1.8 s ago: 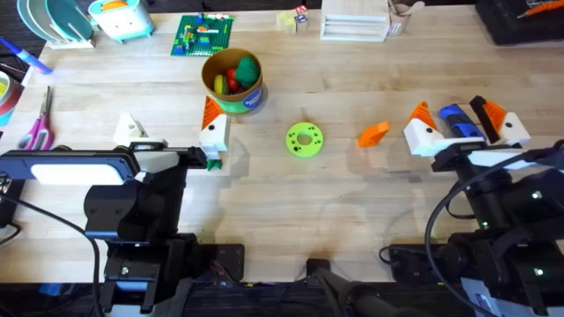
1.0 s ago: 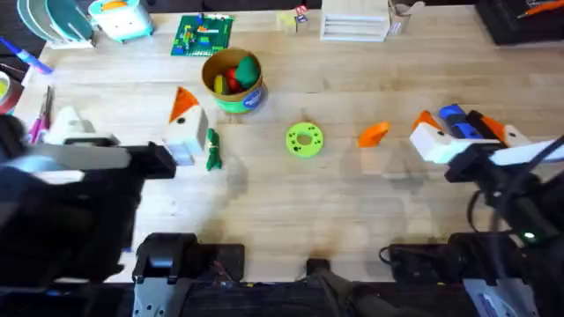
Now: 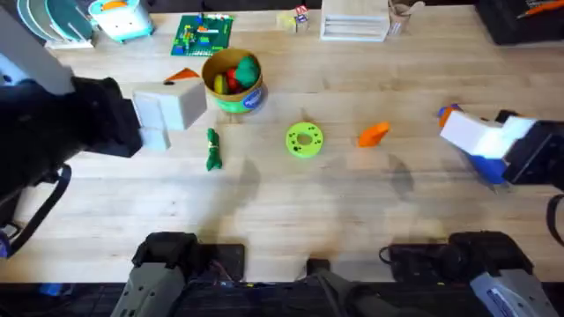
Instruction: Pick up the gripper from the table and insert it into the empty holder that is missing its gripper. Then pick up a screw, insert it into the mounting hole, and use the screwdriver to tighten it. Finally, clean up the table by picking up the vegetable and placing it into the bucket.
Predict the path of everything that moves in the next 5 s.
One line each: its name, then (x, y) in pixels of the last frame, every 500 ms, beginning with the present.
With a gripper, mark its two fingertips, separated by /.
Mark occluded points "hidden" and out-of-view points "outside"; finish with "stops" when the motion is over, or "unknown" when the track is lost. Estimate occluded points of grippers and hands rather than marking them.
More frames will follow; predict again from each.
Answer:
left gripper: (51, 57)/(199, 75) (57, 72)/(205, 88) (97, 30)/(229, 61) (176, 81)/(272, 124) (228, 114)/(299, 167) (240, 122)/(304, 179) (251, 130)/(310, 191) (253, 128)/(312, 191) (249, 119)/(313, 182) stops
right gripper: (449, 107)/(502, 112) (433, 152)/(486, 158) (433, 152)/(486, 158) (433, 152)/(486, 158) (434, 151)/(487, 158) (436, 149)/(489, 156) (438, 147)/(491, 154) (442, 133)/(495, 140) (448, 112)/(501, 119) (420, 128)/(465, 125) (387, 148)/(420, 130)

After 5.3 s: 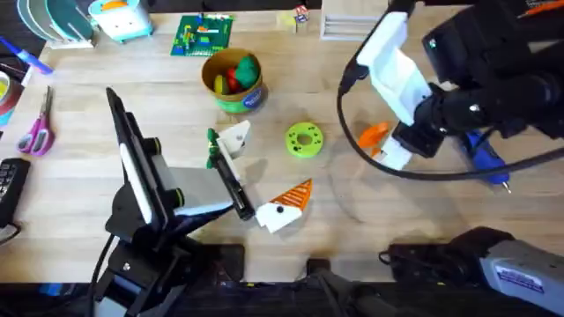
orange gripper finger: (374, 135) (374, 135) (373, 135) (373, 135) (370, 133) (356, 123) (343, 114) (315, 123) (288, 133) (265, 141) (259, 139)
right gripper: (371, 156)/(396, 127) (370, 147)/(393, 120) (370, 141)/(389, 120) (372, 137)/(383, 124) (370, 132)/(376, 126) (357, 125)/(362, 119) (345, 118)/(347, 113) (319, 124)/(322, 122) (294, 130)/(297, 132) (271, 134)/(275, 140) (262, 131)/(266, 137)

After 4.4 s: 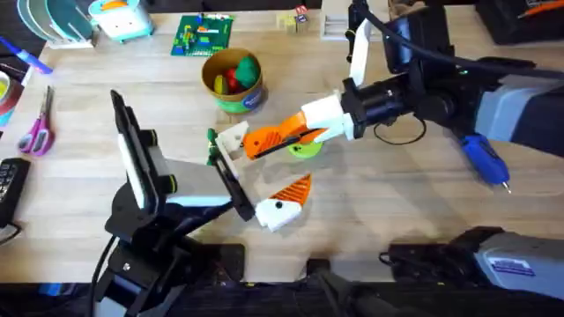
orange gripper finger: (266, 141) (260, 139) (254, 137) (248, 136) (250, 137) stops
left gripper: (247, 122)/(310, 173) (255, 123)/(308, 170) (263, 124)/(307, 166) (271, 125)/(305, 162) (276, 127)/(307, 166) (280, 129)/(309, 171) stops
right gripper: (273, 135)/(277, 140) (264, 132)/(268, 138) (255, 129)/(260, 135) (246, 126)/(251, 133) (248, 125)/(256, 134) (250, 124)/(261, 135) (252, 123)/(267, 136) (255, 122)/(276, 138) (261, 124)/(280, 141) (266, 125)/(279, 140) (266, 128)/(274, 138)

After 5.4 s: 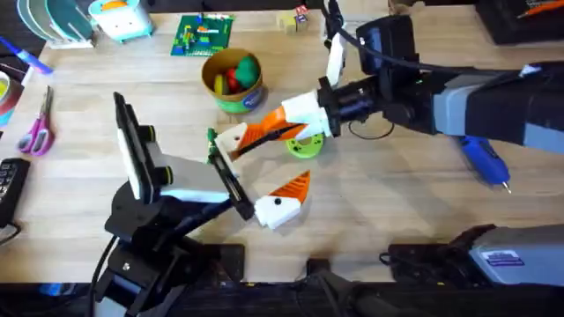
right gripper: (260, 129)/(266, 137) (253, 128)/(261, 135) (252, 126)/(263, 136) (250, 123)/(269, 139) (265, 119)/(291, 133) (308, 115)/(334, 116) (323, 109)/(355, 85) (306, 141)/(337, 111) (286, 158)/(307, 122) (289, 155)/(299, 135) (288, 156)/(298, 139)

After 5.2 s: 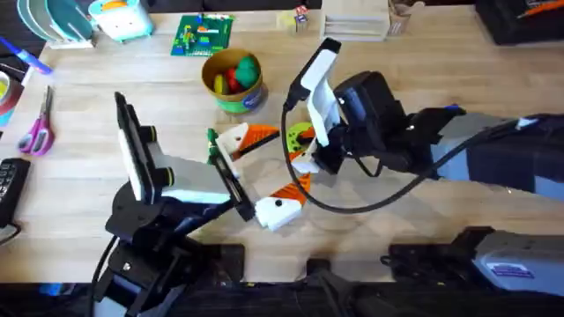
small black screw: (296, 148) (295, 148) (295, 147) (294, 147) (292, 146) (291, 143) (294, 133) (304, 119) (290, 97) (247, 86) (215, 126)
right gripper: (288, 158)/(298, 139) (287, 156)/(297, 135) (286, 154)/(296, 132) (284, 153)/(294, 130) (281, 156)/(290, 137) (282, 151)/(289, 135) (291, 137)/(293, 129) (303, 122)/(305, 116) (289, 101)/(292, 94) (243, 91)/(248, 83) (210, 132)/(215, 123)

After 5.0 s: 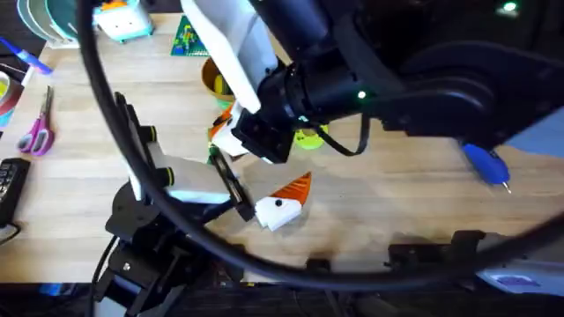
orange gripper finger: (252, 138) (252, 138) (252, 138) (252, 138) (252, 138) (252, 138) (252, 138) (252, 138) (260, 148) (268, 158) (268, 158)
small black screw: (215, 126) (220, 125) (225, 124) (228, 127) hidden hidden (236, 135) (236, 135) (244, 147) (251, 158) (251, 158)
left gripper: (279, 132)/(310, 172) (279, 132)/(310, 172) (279, 132)/(310, 172) (279, 132)/(310, 172) (279, 132)/(310, 172) (279, 132)/(310, 172) (279, 132)/(310, 172) (279, 132)/(310, 172) (286, 140)/(302, 161) (293, 148)/(294, 151) (293, 148)/(294, 151)
right gripper: (210, 132)/(215, 123) (215, 130)/(220, 122) (221, 128)/(225, 121) (224, 130)/(229, 123) (222, 137)/(235, 121) (248, 139)/(272, 106) (296, 135)/(327, 84) (376, 185)/(396, 117) (391, 209)/(405, 137) (391, 204)/(409, 138) (401, 141)/(443, 101)

